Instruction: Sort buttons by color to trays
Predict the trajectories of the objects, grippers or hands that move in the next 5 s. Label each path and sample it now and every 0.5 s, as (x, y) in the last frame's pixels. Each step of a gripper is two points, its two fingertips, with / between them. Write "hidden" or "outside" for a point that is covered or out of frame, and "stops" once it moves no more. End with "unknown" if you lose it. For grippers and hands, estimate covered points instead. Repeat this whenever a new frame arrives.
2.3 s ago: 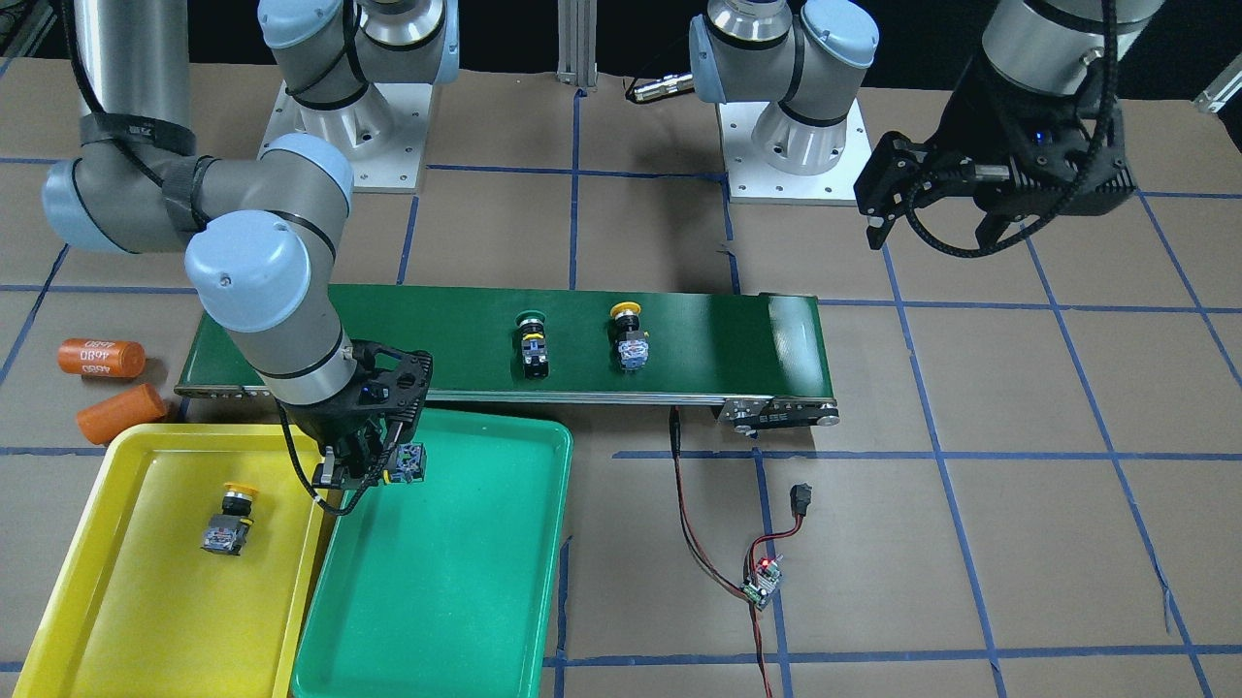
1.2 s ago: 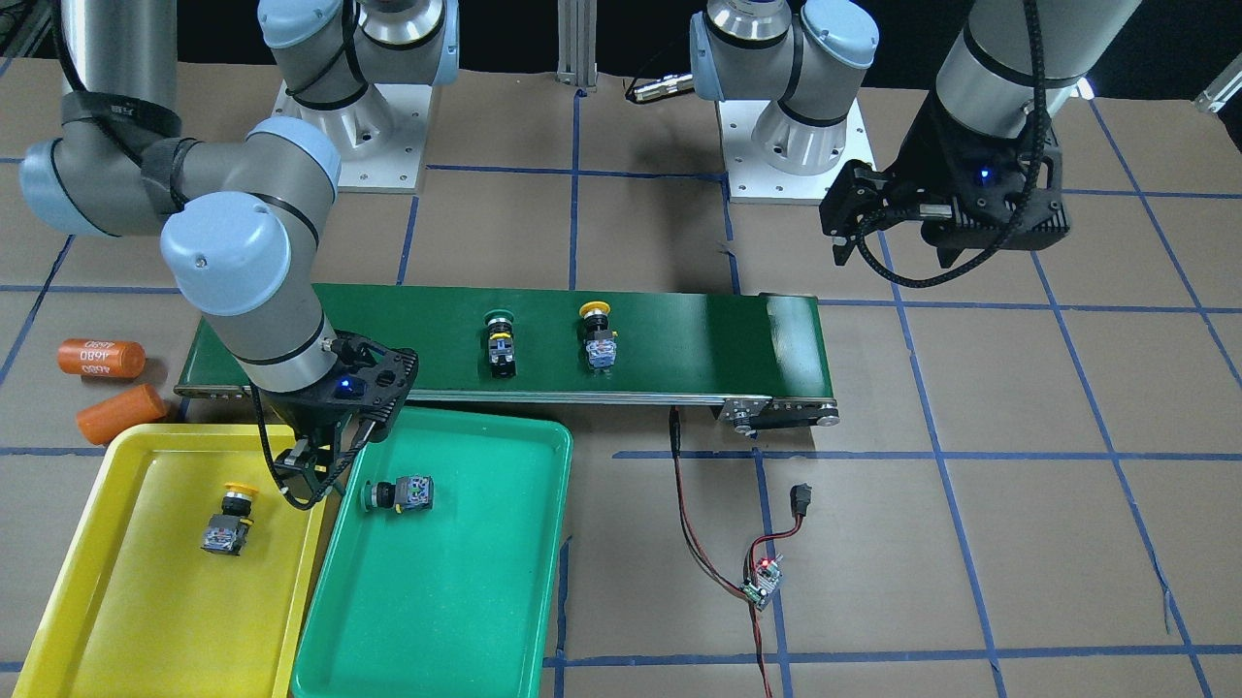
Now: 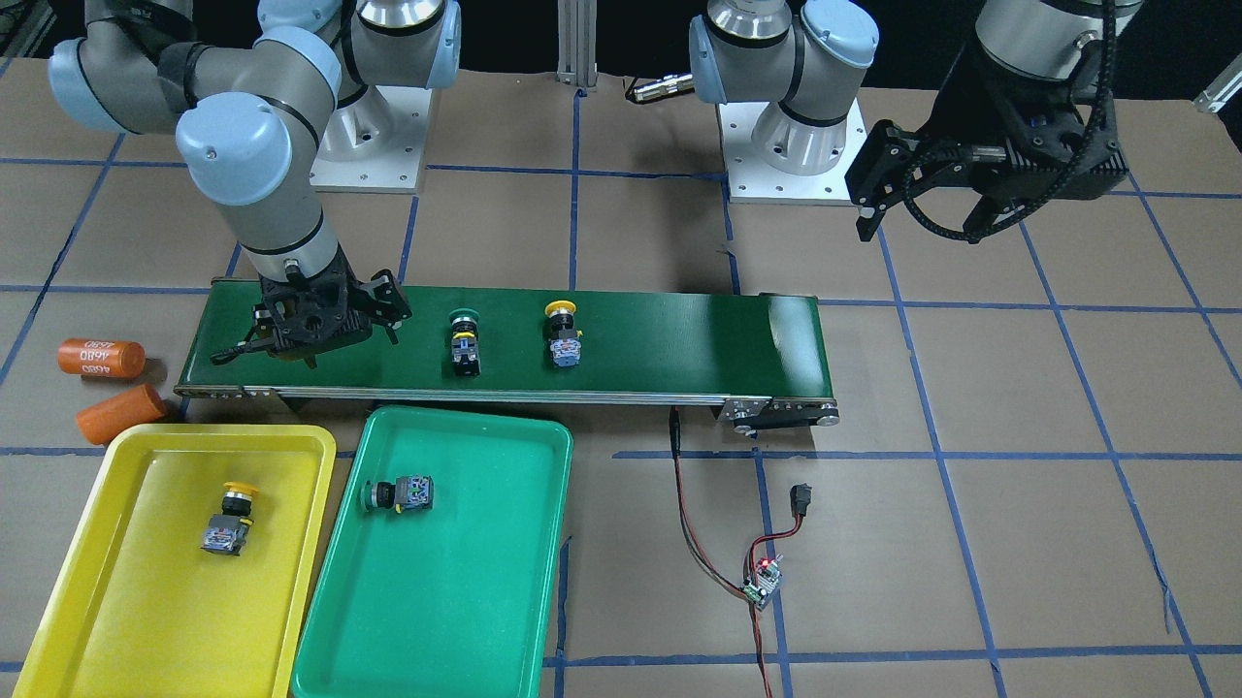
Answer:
green push button: (464, 343) (450, 343) (435, 343) (420, 343) (405, 343) (392, 343) (379, 343) (370, 363) (367, 396) (383, 459) (392, 471)
yellow push button: (563, 334) (549, 334) (535, 334) (521, 334) (506, 334) (492, 333) (478, 332) (464, 332) (450, 331) (436, 330) (421, 330)
robot's right gripper: (393, 341)/(319, 363) (403, 329)/(331, 337) (405, 329)/(332, 336) (404, 332)/(330, 338) (408, 331)/(335, 336) (410, 331)/(338, 337) (413, 330)/(345, 335) (393, 338)/(367, 340) (379, 395)/(354, 396) (391, 452)/(364, 452) (415, 442)/(341, 443)

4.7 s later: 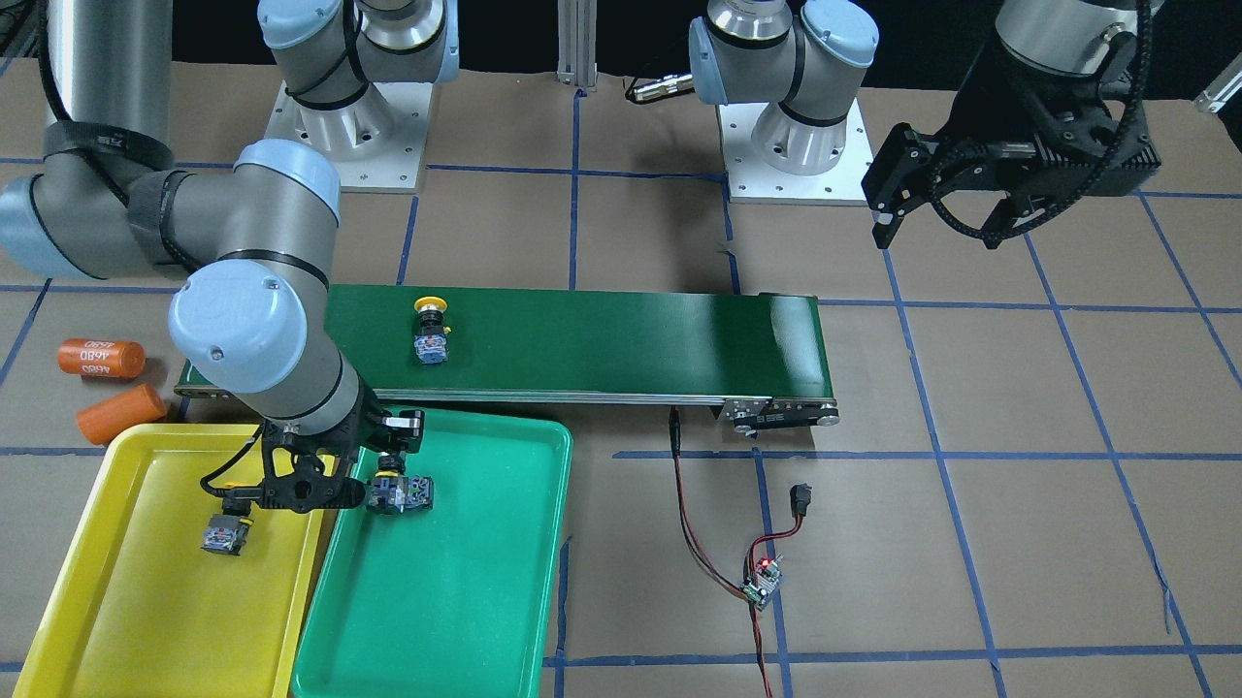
green push button: (388, 481) (394, 466) (400, 451) stops
yellow push button: (431, 330) (415, 330) (399, 331) (387, 332) (376, 333) (340, 362) (251, 451) (223, 473) (198, 492) (173, 510) (171, 512)
robot's right gripper: (399, 452)/(363, 453) (414, 427)/(334, 428) (416, 344)/(340, 346) (412, 333)/(340, 338) (404, 342)/(353, 345) (369, 360)/(337, 361) (285, 458)/(248, 462) (211, 507)/(172, 514) (241, 478)/(156, 490) (334, 358)/(238, 360) (395, 225)/(294, 224)

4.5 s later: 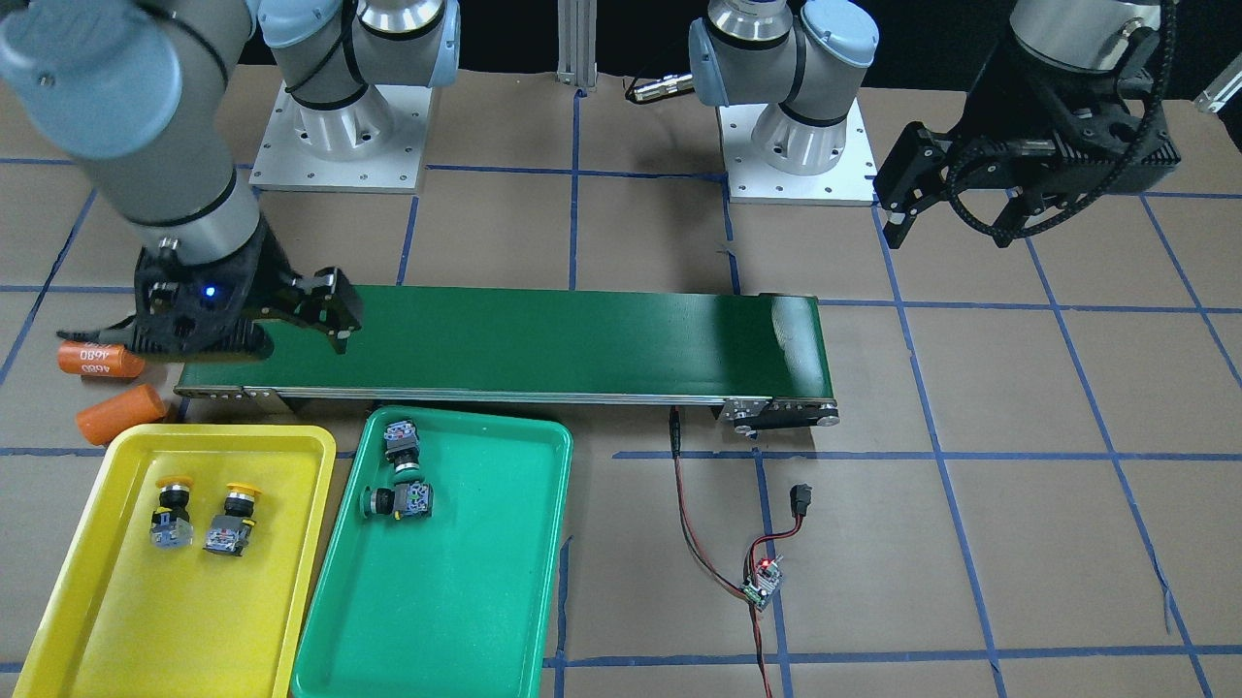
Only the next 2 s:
robot's right gripper: (342, 345)/(245, 347) (396, 218)/(296, 217) (400, 192)/(299, 189) stops

